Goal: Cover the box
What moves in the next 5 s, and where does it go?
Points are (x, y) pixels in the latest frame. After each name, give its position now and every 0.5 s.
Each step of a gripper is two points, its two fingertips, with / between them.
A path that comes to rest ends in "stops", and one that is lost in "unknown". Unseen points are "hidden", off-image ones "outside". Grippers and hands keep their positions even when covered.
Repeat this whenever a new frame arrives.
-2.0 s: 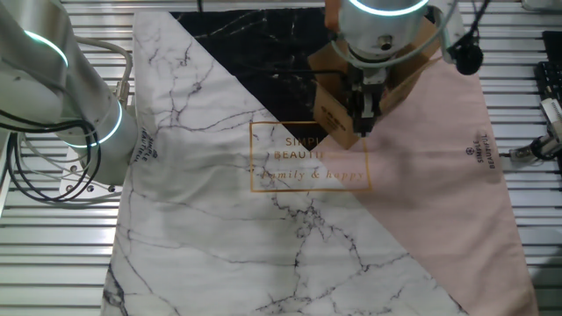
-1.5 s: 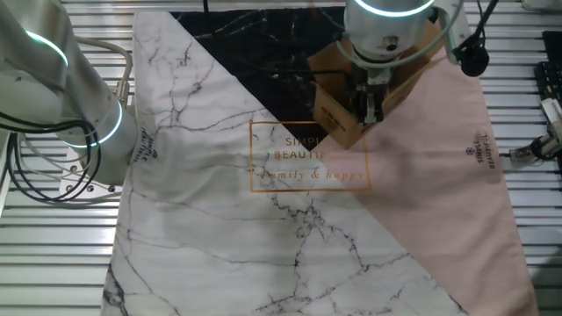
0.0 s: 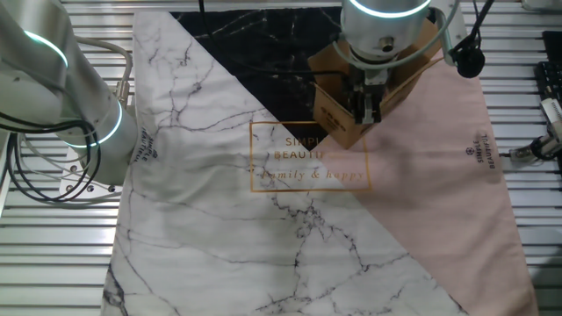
gripper: (359, 116)/(359, 116) (360, 114)/(360, 114) (362, 107)/(362, 107) (364, 106)/(364, 106) (363, 105)/(363, 105) (349, 109)/(349, 109) (308, 110)/(308, 110) (318, 103)/(318, 103) (324, 101)/(324, 101) (334, 95)/(334, 95) (342, 88)/(342, 88)

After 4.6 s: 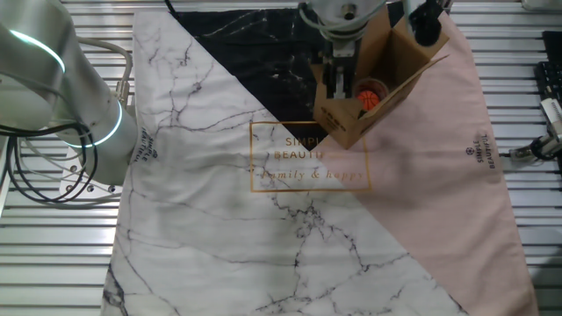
gripper: (334, 95)/(334, 95) (341, 88)/(341, 88) (344, 89)/(344, 89) (357, 82)/(357, 82) (359, 87)/(359, 87) (359, 88)/(359, 88) (361, 94)/(361, 94) (359, 95)/(359, 95) (362, 85)/(362, 85) (373, 61)/(373, 61) (403, 26)/(403, 26)

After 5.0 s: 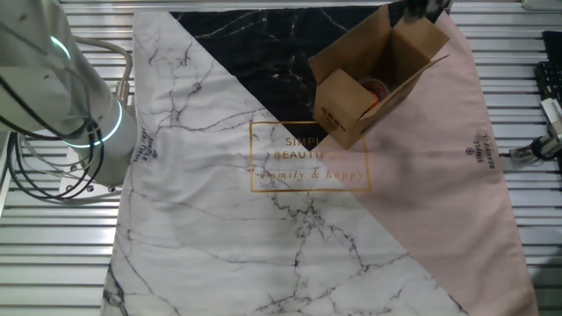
gripper: (407, 23)/(407, 23) (426, 13)/(426, 13) (439, 9)/(439, 9) (447, 21)/(447, 21) (451, 27)/(451, 27) (441, 31)/(441, 31) (437, 34)/(437, 34) (423, 38)/(423, 38) (424, 33)/(424, 33) (416, 38)/(416, 38) (402, 44)/(402, 44)

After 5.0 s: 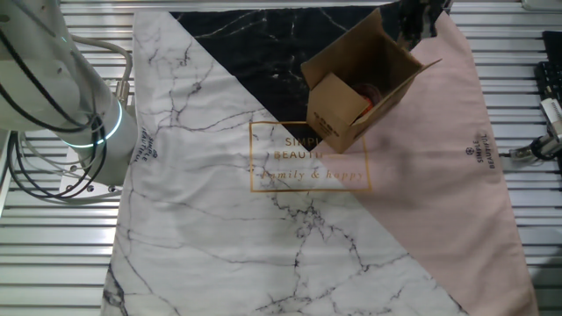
gripper: (402, 44)/(402, 44) (391, 57)/(391, 57) (388, 61)/(388, 61) (388, 66)/(388, 66) (389, 69)/(389, 69) (388, 68)/(388, 68) (388, 66)/(388, 66) (384, 53)/(384, 53) (382, 47)/(382, 47) (393, 51)/(393, 51) (412, 64)/(412, 64)

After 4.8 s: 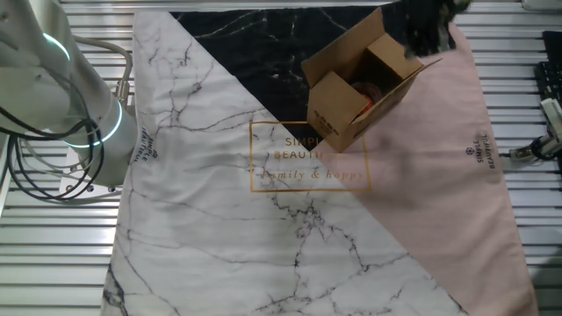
gripper: (408, 56)/(408, 56) (418, 72)/(418, 72) (421, 83)/(421, 83) (423, 89)/(423, 89) (415, 88)/(415, 88) (409, 83)/(409, 83) (401, 77)/(401, 77) (389, 78)/(389, 78) (384, 79)/(384, 79) (375, 84)/(375, 84) (374, 82)/(374, 82)

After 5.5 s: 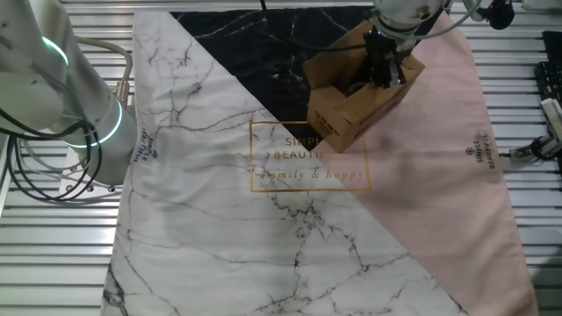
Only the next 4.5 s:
gripper: (374, 84)/(374, 84) (374, 85)/(374, 85) (373, 80)/(373, 80) (371, 75)/(371, 75) (366, 64)/(366, 64) (353, 42)/(353, 42) stops

